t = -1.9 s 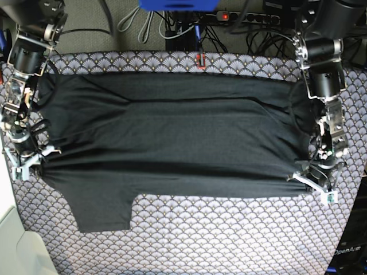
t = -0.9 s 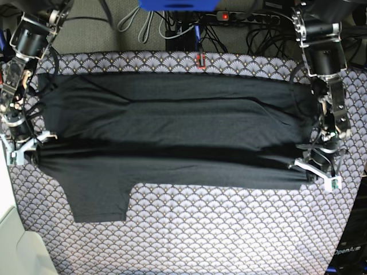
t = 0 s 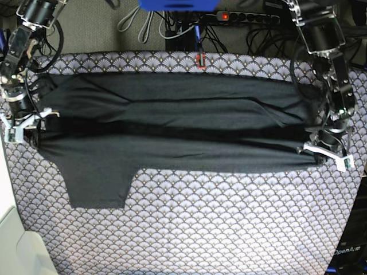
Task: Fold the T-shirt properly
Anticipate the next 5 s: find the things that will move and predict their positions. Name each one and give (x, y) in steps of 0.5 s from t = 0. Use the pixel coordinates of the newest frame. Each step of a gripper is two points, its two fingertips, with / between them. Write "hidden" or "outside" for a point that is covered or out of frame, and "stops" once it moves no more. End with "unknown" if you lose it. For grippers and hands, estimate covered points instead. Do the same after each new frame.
dark T-shirt with colorful print: (168, 128) (166, 124) (164, 119) (163, 115) (162, 113) stops
robot's left gripper: (321, 163)/(320, 163) (323, 158)/(322, 158) (322, 149)/(321, 149) (320, 136)/(319, 137) (324, 124)/(323, 124) (323, 118)/(322, 118) (322, 115)/(321, 116) (323, 105)/(313, 108) (340, 104)/(330, 108) stops
robot's right gripper: (39, 146)/(38, 146) (33, 133)/(32, 133) (31, 120)/(30, 120) (32, 105)/(32, 105) (33, 102)/(32, 102) (33, 97)/(32, 97) (33, 93)/(32, 93) (38, 91)/(29, 92) (29, 94)/(17, 95) (28, 134)/(16, 135) (57, 173)/(46, 174)

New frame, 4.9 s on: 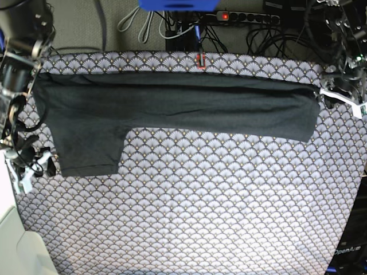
dark T-shirt with colorful print: (161, 110) (161, 110) (161, 110) (162, 109) (166, 107) (174, 105) (177, 104) stops
robot's left gripper: (340, 103)/(330, 107) (340, 104)/(331, 108) (337, 107)/(328, 111) (337, 107)/(328, 111) (338, 106)/(329, 110) (338, 106)/(328, 111) (338, 107)/(328, 111) (333, 110)/(323, 113) (344, 109)/(335, 112) stops
robot's right gripper: (54, 171)/(43, 173) (67, 167)/(56, 167) (70, 164)/(61, 164) (75, 156)/(75, 156) (54, 148)/(53, 148) (51, 126)/(50, 126) (45, 106)/(44, 106) (53, 91)/(52, 92) (48, 88)/(46, 88) (43, 88)/(33, 89) (37, 87)/(28, 87)

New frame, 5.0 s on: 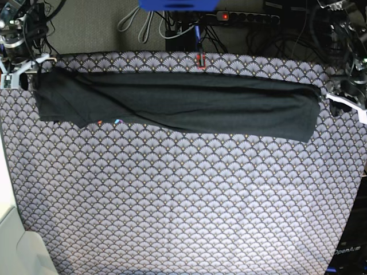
dark T-shirt with colorful print: (177, 104) (177, 104) (177, 104) (177, 104) (176, 104) (168, 104) (153, 103) (139, 101) stops
robot's left gripper: (345, 111)/(335, 114) (344, 114)/(330, 121) (324, 126)/(310, 132) (319, 117)/(305, 123) (313, 115)/(303, 120) (286, 125)/(284, 125) (234, 139)/(231, 140) (167, 123)/(164, 122) (167, 124)/(164, 123) (168, 125)/(153, 121) (230, 136)/(217, 136)
robot's right gripper: (37, 87)/(28, 87) (68, 89)/(59, 91) (68, 91)/(58, 93) (66, 93)/(57, 95) (64, 95)/(54, 97) (64, 95)/(54, 97) (64, 95)/(54, 96) (59, 94)/(50, 96) (59, 94)/(50, 96) (57, 95)/(48, 97) (54, 96)/(45, 99)

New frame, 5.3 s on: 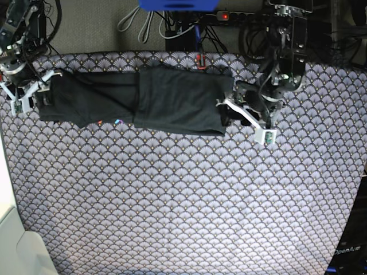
dark T-shirt with colorful print: (137, 100) (137, 100) (137, 100) (137, 100) (137, 100) (138, 99) (148, 99) (161, 100) (173, 101) (177, 101) (179, 102)
robot's left gripper: (243, 124)/(226, 124) (243, 124)/(227, 124) (243, 124)/(227, 124) (244, 123)/(227, 123) (246, 123)/(230, 123) (249, 121)/(233, 122) (303, 112)/(288, 115) (341, 96)/(328, 103) (342, 85)/(329, 91) stops
robot's right gripper: (51, 100)/(34, 103) (54, 102)/(35, 104) (58, 97)/(40, 98) (58, 99)/(40, 99) (55, 99)/(47, 99) (52, 97)/(49, 98) (56, 100)/(53, 101) (100, 105)/(96, 106) (153, 116)/(150, 118) (194, 113)/(191, 116) (204, 115)/(201, 118)

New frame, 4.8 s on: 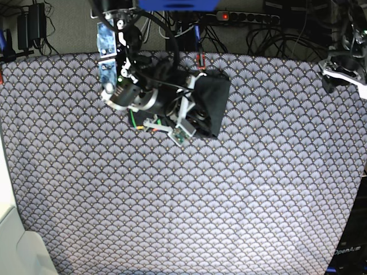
robot's left gripper: (341, 85)/(329, 91) (341, 85)/(329, 91) (341, 85)/(328, 91) (338, 83)/(325, 90) (311, 94)/(296, 97) (289, 115)/(270, 117) (247, 115)/(227, 116) (237, 117)/(218, 120) (222, 117)/(200, 118) (217, 116)/(197, 120) (198, 111)/(192, 112)
robot's right gripper: (203, 112)/(200, 115) (205, 115)/(199, 120) (224, 107)/(216, 117) (196, 110)/(195, 111) (166, 109)/(166, 110) (164, 109)/(164, 110) stops

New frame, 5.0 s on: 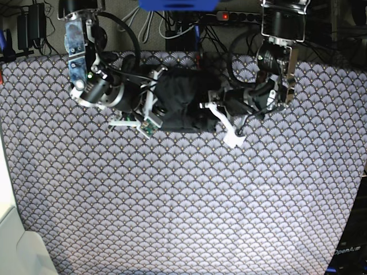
dark T-shirt with colorful print: (175, 100) (174, 105) (158, 107) (146, 113) (134, 117) (124, 117) (124, 117) (124, 119) (124, 125) stops
robot's left gripper: (198, 112)/(192, 112) (199, 123)/(194, 122) (177, 129)/(172, 125) (150, 150)/(146, 144) (135, 148)/(134, 141) (116, 145)/(114, 138) (116, 146)/(114, 138) (116, 150)/(113, 136) (115, 179)/(102, 143) (200, 200)/(165, 180) (283, 157)/(245, 152)
robot's right gripper: (163, 110)/(163, 110) (139, 120)/(139, 120) (70, 129)/(69, 130) (36, 120)/(35, 120) (15, 110)/(14, 110) (15, 105)/(14, 105) (15, 105)/(14, 105) (15, 106)/(14, 105) (16, 107)/(15, 107) (19, 109)/(19, 109) (15, 98)/(14, 98)

